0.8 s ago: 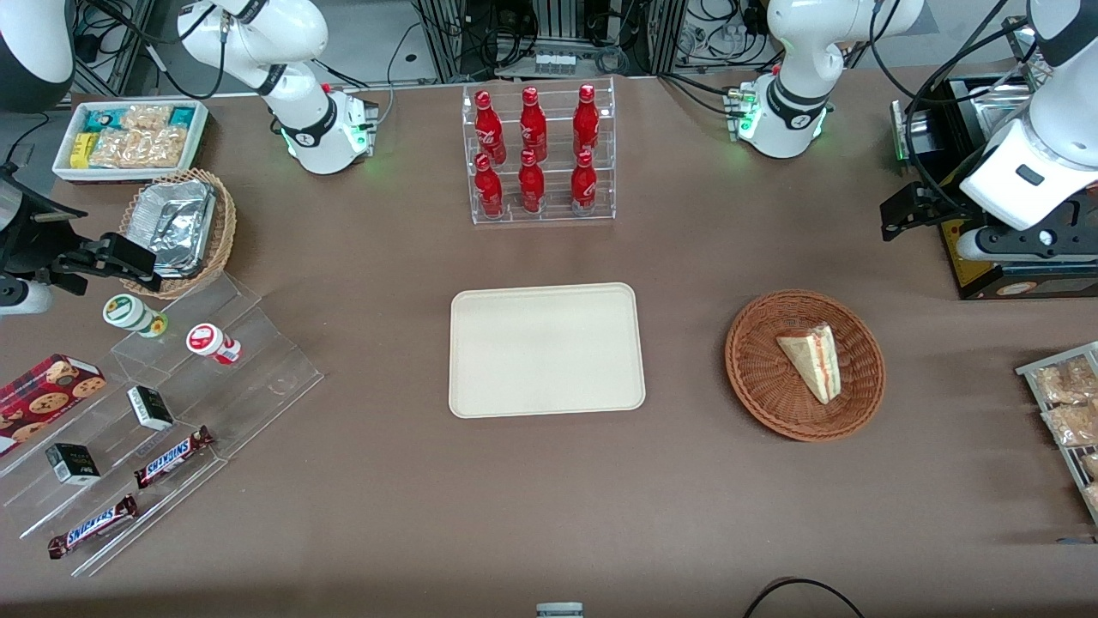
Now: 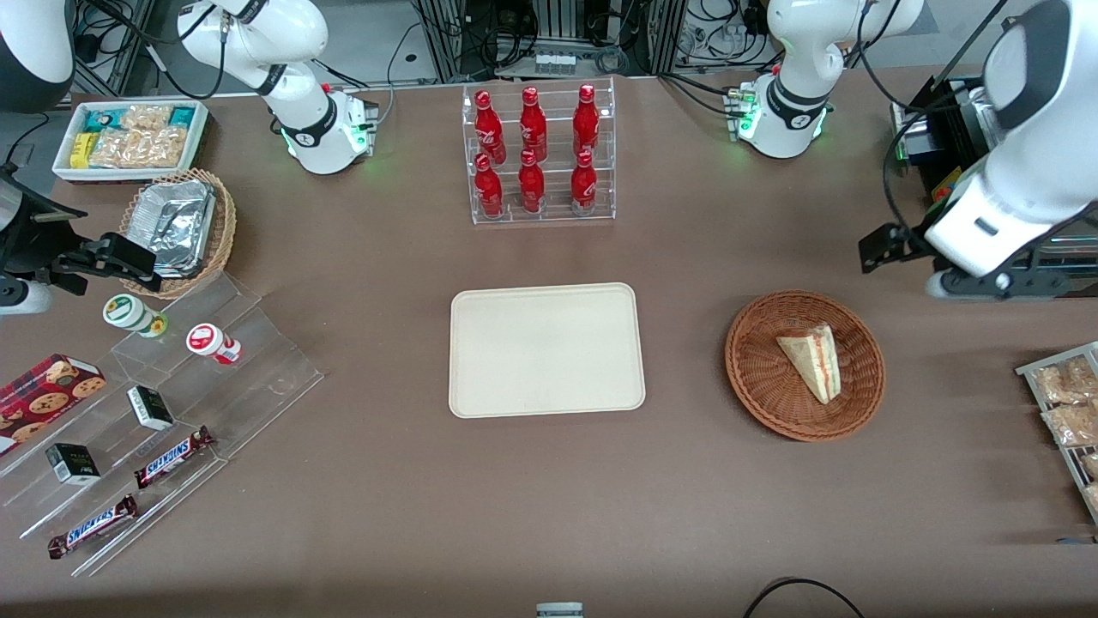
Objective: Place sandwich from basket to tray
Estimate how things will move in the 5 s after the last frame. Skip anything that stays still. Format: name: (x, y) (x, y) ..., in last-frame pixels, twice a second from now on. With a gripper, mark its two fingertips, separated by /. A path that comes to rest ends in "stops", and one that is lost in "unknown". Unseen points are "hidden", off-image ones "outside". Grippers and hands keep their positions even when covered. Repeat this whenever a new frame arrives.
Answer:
triangular sandwich: (812, 360) (812, 360) (812, 360) (812, 360) (812, 360) (812, 360) (812, 360) (812, 360) (808, 359) (779, 359) (713, 364)
gripper: (865, 268)/(931, 269) (833, 327)/(890, 327) (830, 340)/(886, 339) (820, 358)/(868, 342) (821, 353)/(862, 331) (809, 352)/(848, 330) (800, 355)/(838, 334) (798, 355)/(828, 337) (810, 347)/(823, 340) (785, 341)/(793, 338) (719, 338)/(727, 337)

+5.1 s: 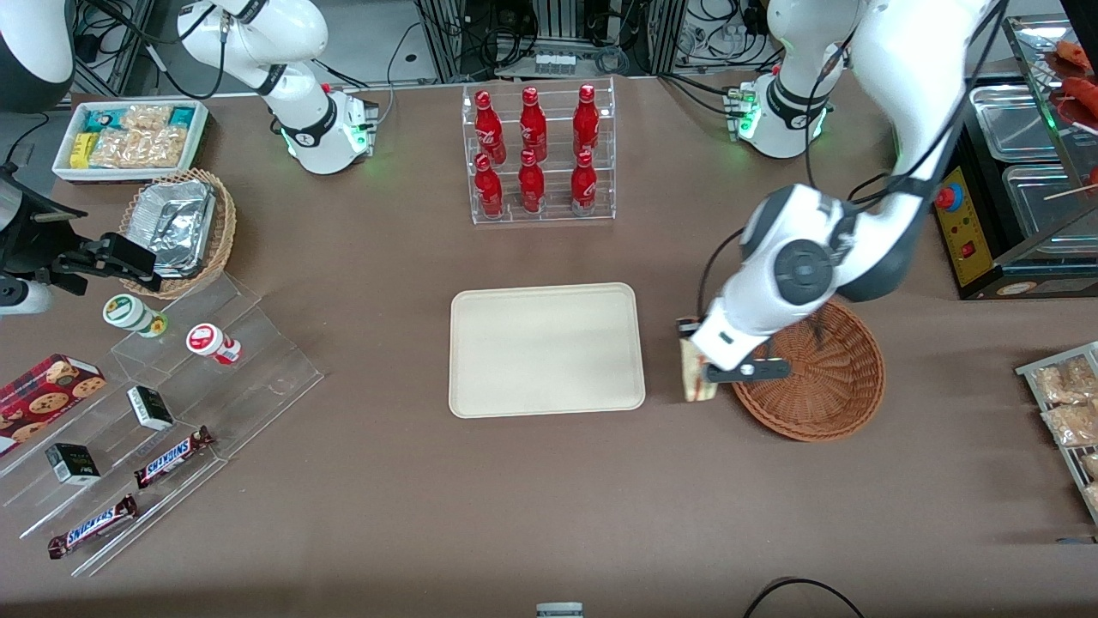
triangular sandwich: (697, 366) (616, 362) (565, 356) (553, 354) stops
gripper: (700, 339)/(708, 339) (618, 336)/(627, 336) (563, 331)/(571, 331) (544, 331)/(551, 330) (544, 334)/(552, 333) (545, 335)/(554, 333) (523, 339)/(564, 331) (520, 330)/(569, 323) (582, 342)/(636, 347) (685, 341)/(744, 352) (749, 332)/(810, 344)

